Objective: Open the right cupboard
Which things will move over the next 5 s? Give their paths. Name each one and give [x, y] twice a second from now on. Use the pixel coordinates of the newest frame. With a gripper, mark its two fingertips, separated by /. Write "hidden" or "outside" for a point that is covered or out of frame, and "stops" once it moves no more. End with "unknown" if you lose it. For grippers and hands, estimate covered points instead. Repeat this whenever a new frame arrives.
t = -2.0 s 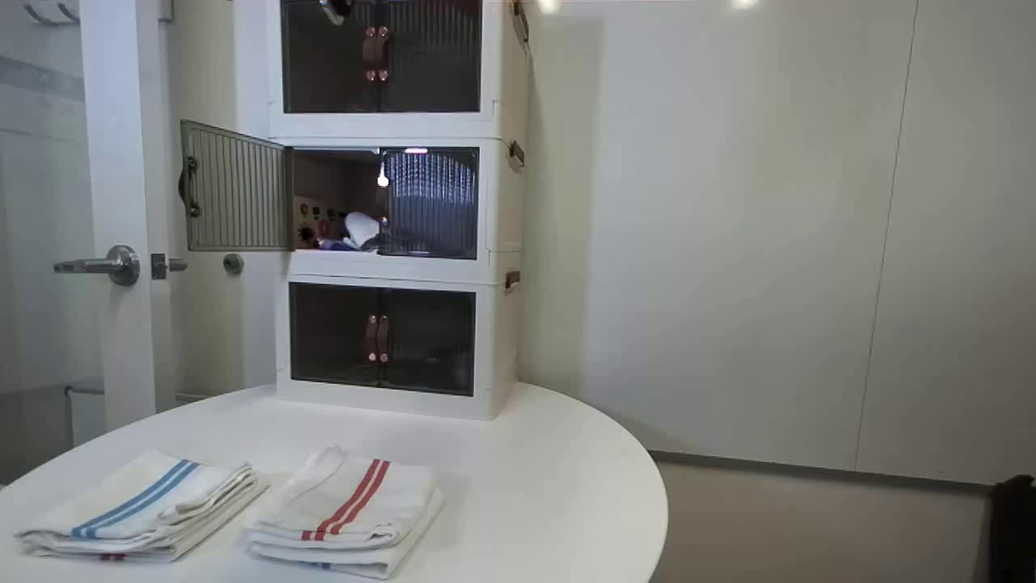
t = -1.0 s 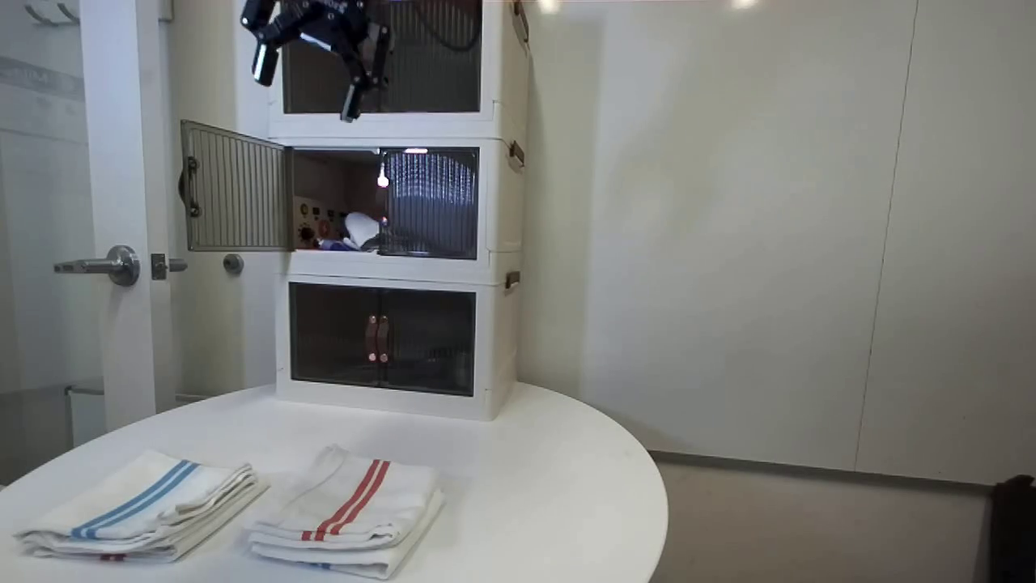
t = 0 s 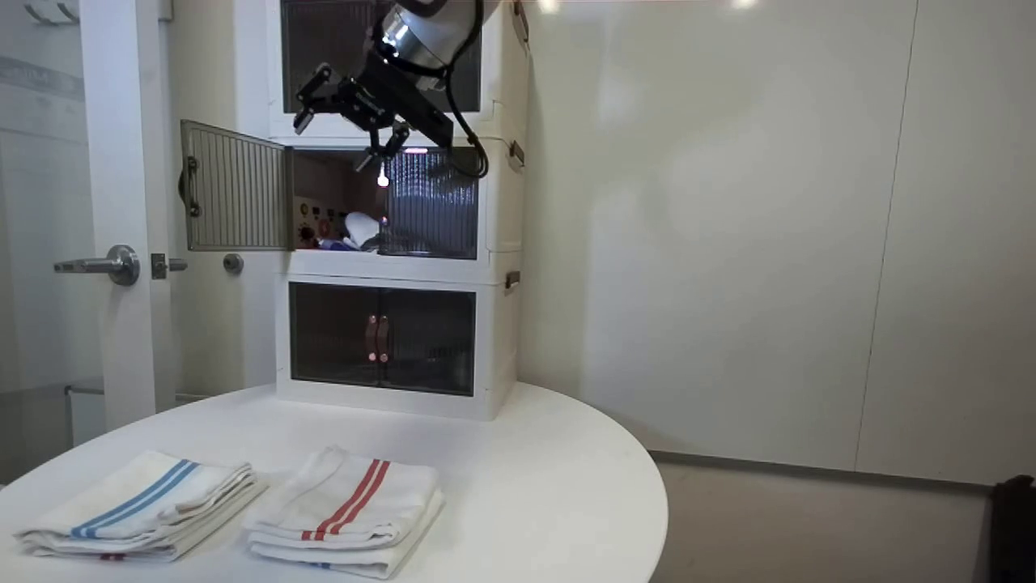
gripper: [353, 171]/[297, 137] [378, 181]/[331, 151] [388, 199]/[341, 176] [391, 204]/[344, 188] [385, 206]/[338, 189] [377, 203]/[330, 186] [371, 203]/[324, 184] [363, 206]/[317, 182] [364, 207]/[318, 183] [384, 207]/[338, 186] [394, 204]/[348, 177]

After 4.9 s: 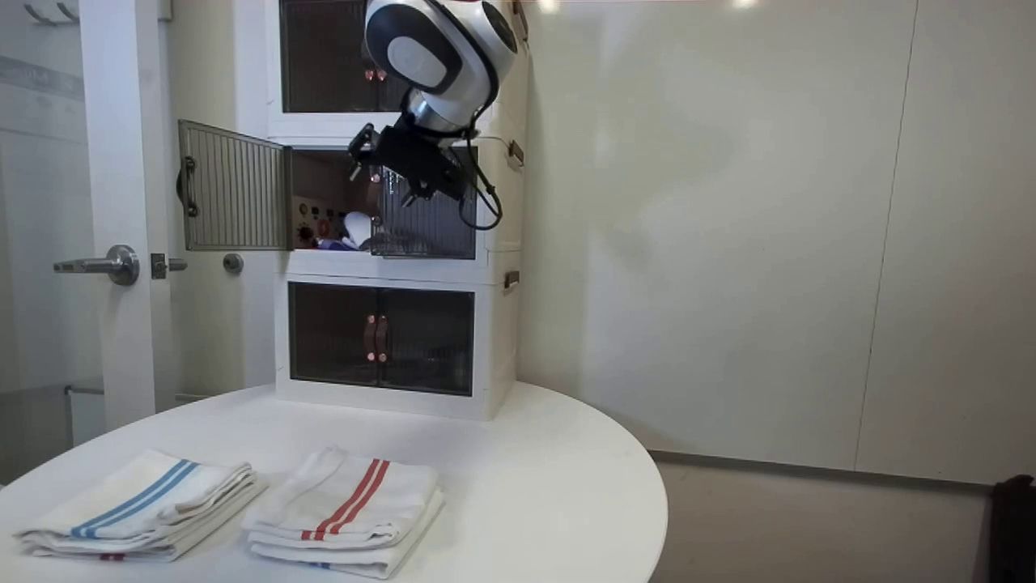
gripper: [399, 207]/[353, 183] [353, 158]/[308, 115] [367, 105]/[317, 77] [324, 107]/[274, 80] [354, 142]/[313, 126] [388, 142]/[354, 142] [405, 133]/[376, 139] [408, 142]/[382, 147] [405, 141]/[379, 144] [395, 141]/[370, 141] [396, 156]/[372, 156]

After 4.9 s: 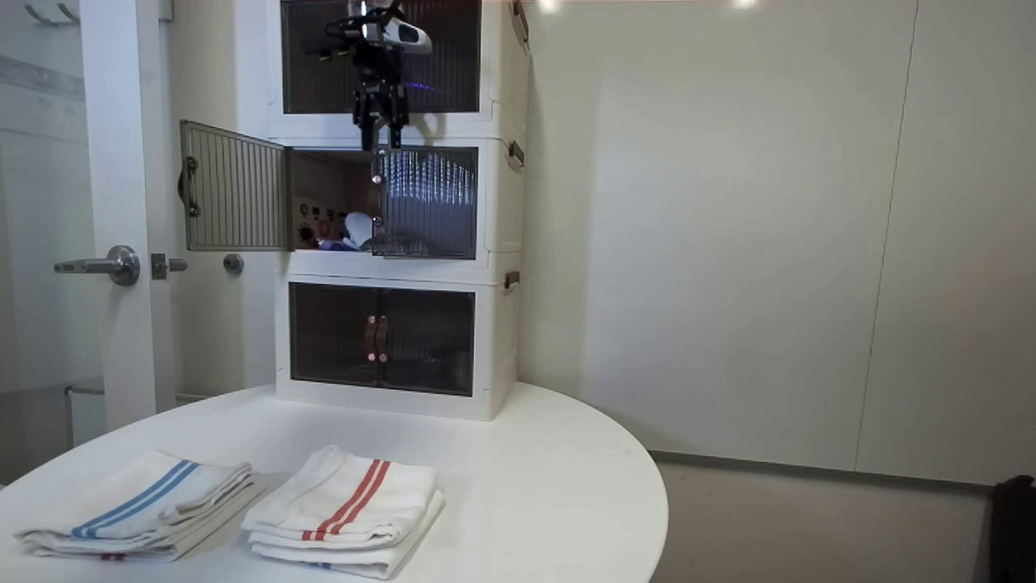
dark translucent ribbed cupboard door: [424, 201] [423, 201] [422, 200] [423, 198] [428, 197] [443, 196] [465, 195] stops
gripper: [396, 153]/[371, 153] [399, 168]/[375, 167] [418, 169]/[395, 170] [452, 167]/[425, 169] [459, 169]/[416, 168] [476, 160]/[420, 154] [525, 151]/[464, 145] [526, 132]/[465, 123] [454, 50]/[387, 18] [381, 12]/outside [324, 98]/[269, 76]

